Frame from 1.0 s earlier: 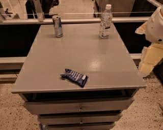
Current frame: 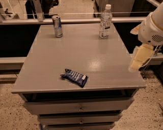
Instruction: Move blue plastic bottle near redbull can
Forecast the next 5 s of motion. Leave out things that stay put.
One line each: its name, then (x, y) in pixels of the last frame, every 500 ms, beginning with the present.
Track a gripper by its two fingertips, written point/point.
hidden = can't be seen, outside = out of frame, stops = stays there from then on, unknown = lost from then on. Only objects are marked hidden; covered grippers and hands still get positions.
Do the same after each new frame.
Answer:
robot gripper: (131, 70)/(131, 32) (122, 59)/(128, 25) (118, 52)/(127, 20) (116, 50)/(129, 21) (112, 41)/(125, 18) (108, 31)/(116, 15) (102, 26)/(107, 15) (98, 27)/(103, 16) (96, 28)/(100, 17) (97, 26)/(100, 19) (97, 23)/(100, 18)

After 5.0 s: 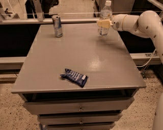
clear plastic bottle: (105, 19) (104, 19) (99, 21) (84, 22) (74, 23) (68, 23) (68, 23) stops
robot gripper: (97, 23)/(100, 18) (97, 23)/(99, 18) (92, 24)/(94, 19) (77, 26)/(78, 20) (67, 27)/(68, 21) (61, 27)/(63, 21) (61, 26)/(63, 21) (60, 26)/(63, 21) (60, 29)/(62, 20) (61, 31)/(65, 17) (68, 29)/(72, 16)

